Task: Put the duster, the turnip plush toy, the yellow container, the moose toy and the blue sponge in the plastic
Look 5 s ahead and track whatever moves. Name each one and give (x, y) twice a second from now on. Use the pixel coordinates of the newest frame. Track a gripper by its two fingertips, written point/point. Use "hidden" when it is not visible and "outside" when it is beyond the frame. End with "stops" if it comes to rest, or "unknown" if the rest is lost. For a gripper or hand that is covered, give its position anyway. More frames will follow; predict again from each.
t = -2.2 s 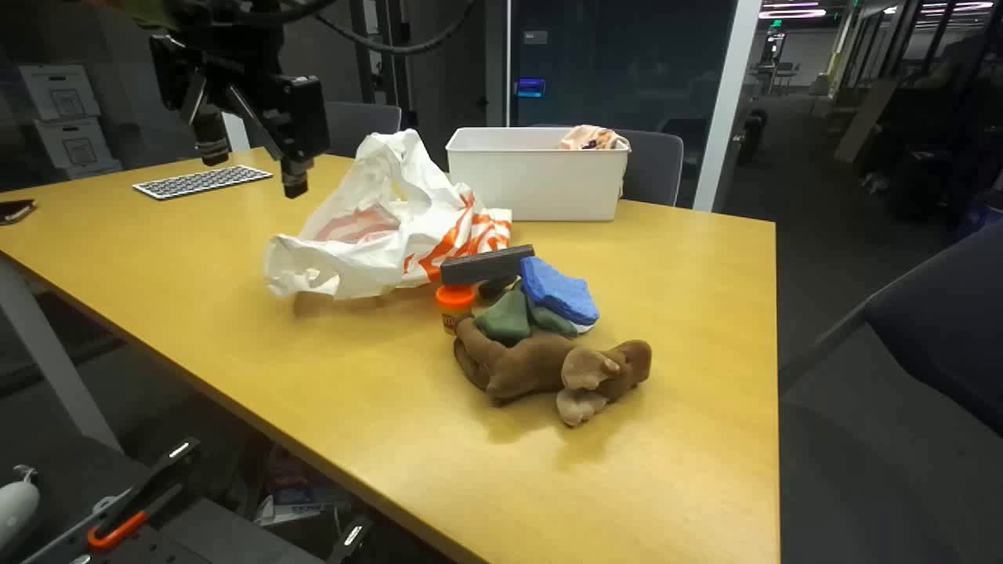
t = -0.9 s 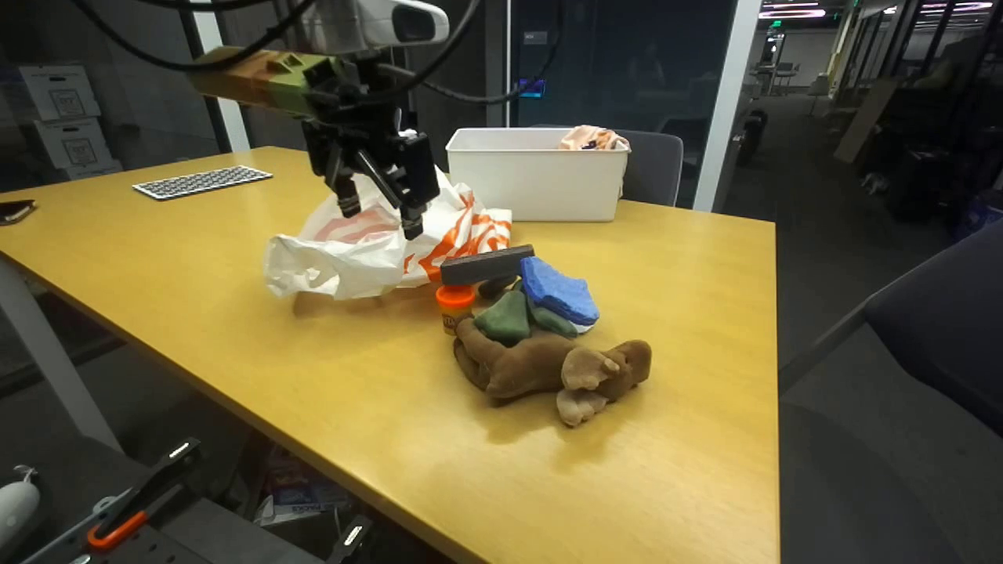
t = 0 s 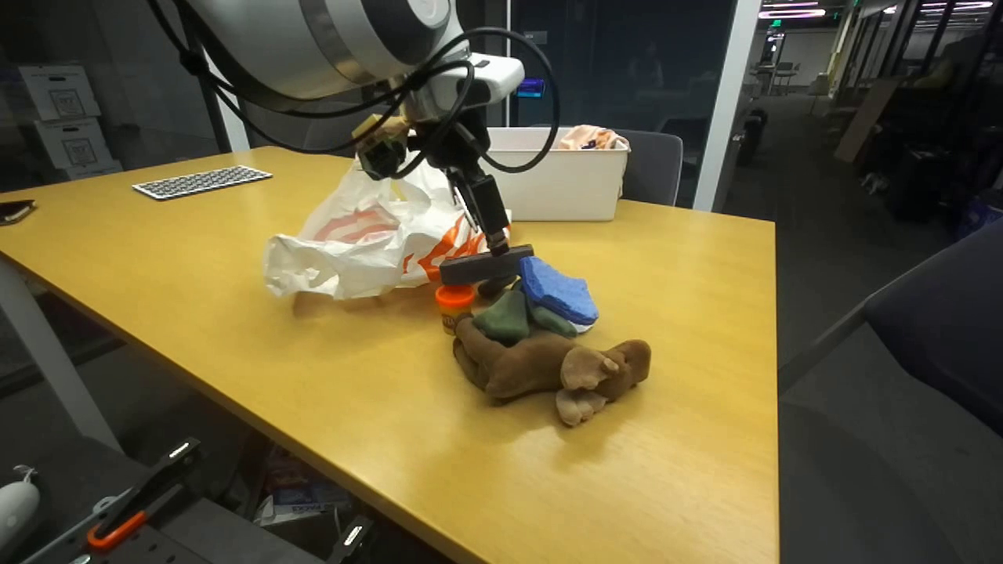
dark grey duster: (487, 265) (488, 265) (492, 265) (494, 236) (475, 158) (396, 161) (340, 203) (322, 253) stops
yellow container with orange lid: (458, 309) (458, 308) (469, 306) (486, 302) stops
blue sponge: (558, 291) (558, 291) (559, 290) (561, 291) (561, 291) (561, 291) (561, 291) (561, 291) (562, 293) (572, 304) (583, 313)
gripper: (500, 253)/(478, 227) (479, 272)/(465, 247) (484, 290)/(473, 275) (490, 265)/(480, 256) (475, 187)/(460, 182) (400, 183)/(379, 178) (347, 229)/(320, 224) (343, 256)/(290, 259) (418, 187)/(365, 194) (519, 232)/(465, 230) (556, 293)/(506, 285)

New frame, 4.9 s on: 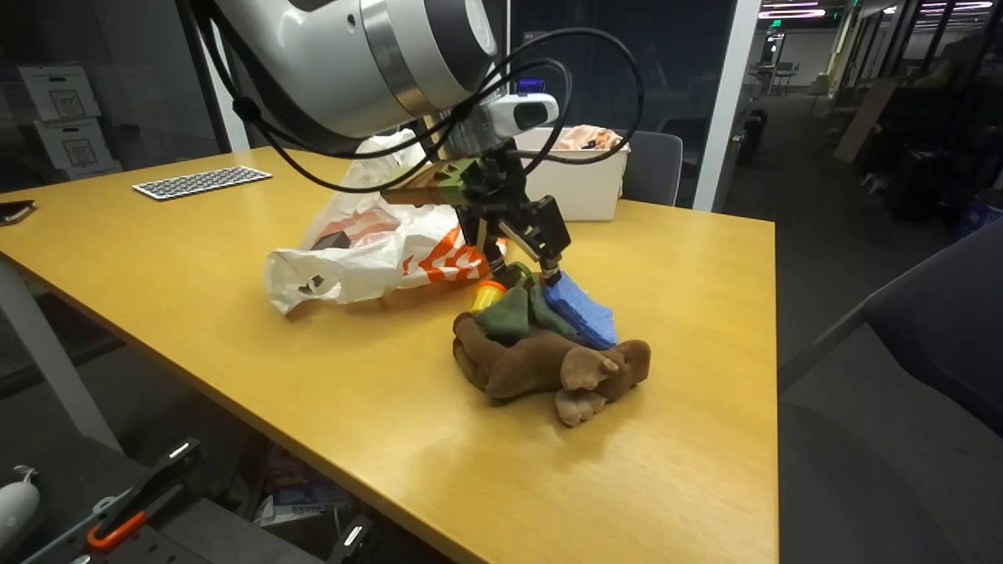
red and green turnip plush: (523, 304) (527, 307) (534, 306) (539, 259) (485, 161) (376, 162) (354, 215) (374, 229) (399, 230) stops
blue sponge: (580, 312) (592, 315) (613, 313) (611, 320) stops
gripper: (554, 284)/(503, 276) (558, 299)/(512, 296) (557, 301)/(540, 301) (555, 254)/(550, 254) (496, 146)/(492, 146) (383, 156)/(379, 156) (358, 216)/(354, 217) (397, 222)/(392, 223) (435, 233)/(431, 234) (441, 233)/(425, 235) (452, 181)/(407, 184)

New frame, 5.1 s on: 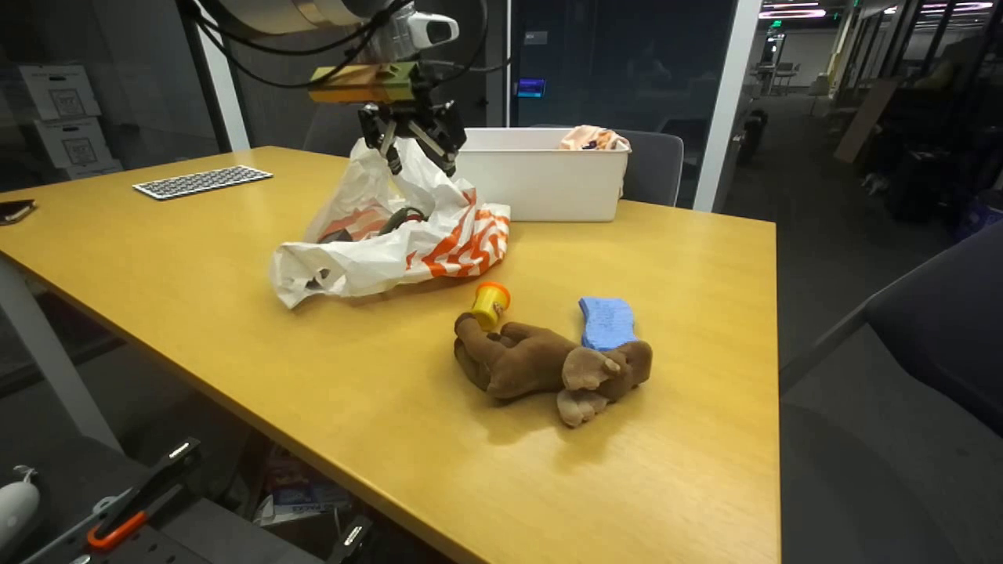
yellow container with orange lid: (489, 304) (489, 304) (489, 304) (488, 305) (478, 303) (490, 269) (438, 242) (369, 217) hidden hidden hidden
gripper: (451, 174)/(401, 173) (505, 214)/(452, 202) (490, 277)/(436, 263) (499, 303)/(444, 293) (499, 317)/(459, 310) (509, 295)/(483, 293) (460, 178)/(433, 182) (366, 193)/(339, 196) (380, 231)/(348, 236) (456, 216)/(402, 221) (542, 269)/(481, 258)

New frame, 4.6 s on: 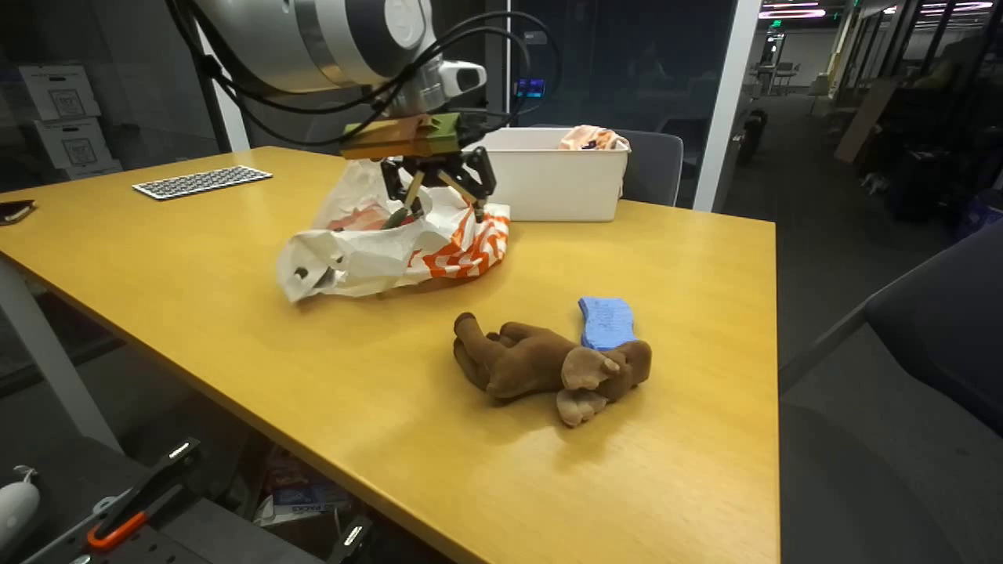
brown moose toy: (552, 368) (552, 368) (552, 369) (557, 373) (569, 381) (569, 380) (570, 366) (571, 342) (545, 200) (447, 145) (361, 194)
gripper: (480, 220)/(425, 223) (533, 285)/(473, 268) (497, 327)/(452, 290) (517, 360)/(480, 325) (543, 355)/(508, 323) (559, 373)/(525, 336) (553, 392)/(535, 371) (556, 353)/(551, 348) (544, 196)/(536, 194) (435, 136)/(426, 136) (364, 201)/(355, 201)

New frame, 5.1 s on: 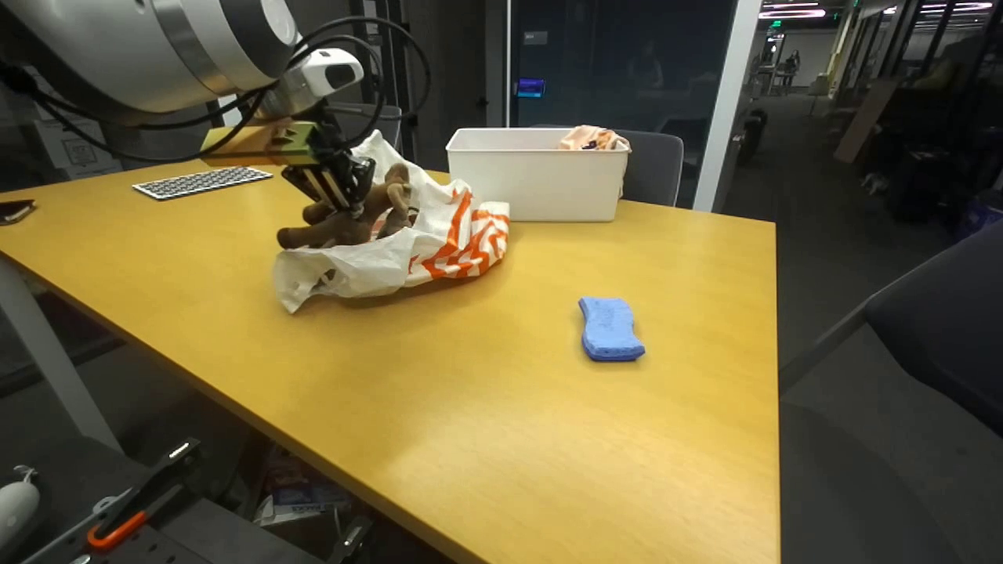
brown moose toy: (351, 216) (360, 226) (394, 215) (398, 216) stops
gripper: (360, 219)/(351, 219) (377, 232)/(368, 234) (433, 222)/(417, 228) (443, 209)/(401, 222) (444, 212)/(391, 208) (523, 202)/(470, 181) (565, 271)/(514, 249) (589, 280)/(537, 271) (596, 295)/(546, 291) (621, 318)/(571, 312) (623, 328)/(591, 321)

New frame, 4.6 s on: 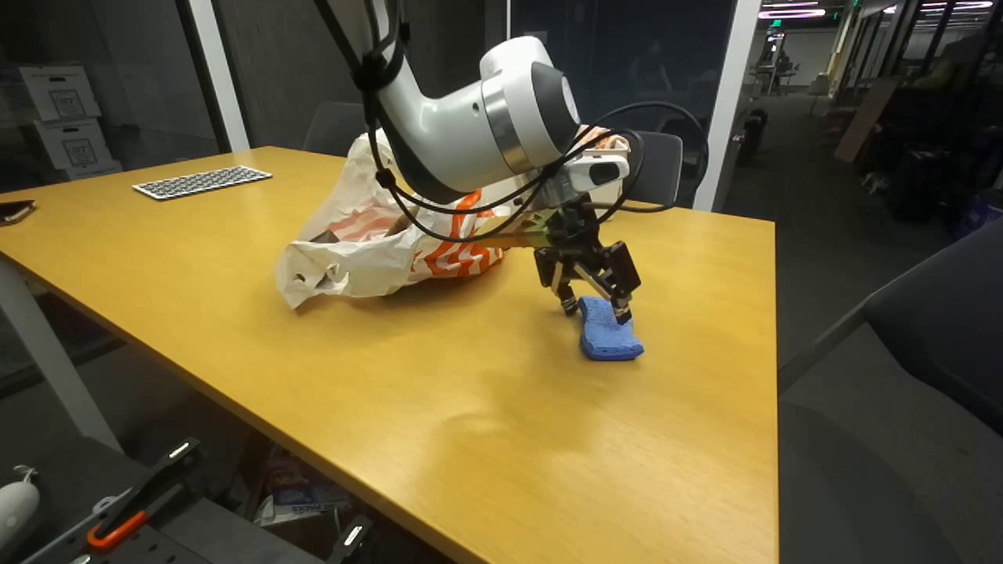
blue sponge: (610, 329) (610, 314) (611, 298) (527, 224) (415, 159) (316, 164) (343, 198) (371, 216) (371, 228) stops
gripper: (625, 322)/(576, 315) (624, 327)/(597, 321) (625, 302)/(615, 301) (570, 213)/(560, 213) (416, 150)/(406, 152) (306, 159)/(296, 161) (355, 198)/(346, 202) (388, 213)/(374, 219) (393, 204)/(350, 215) (331, 188)/(274, 188) (338, 197)/(285, 202)

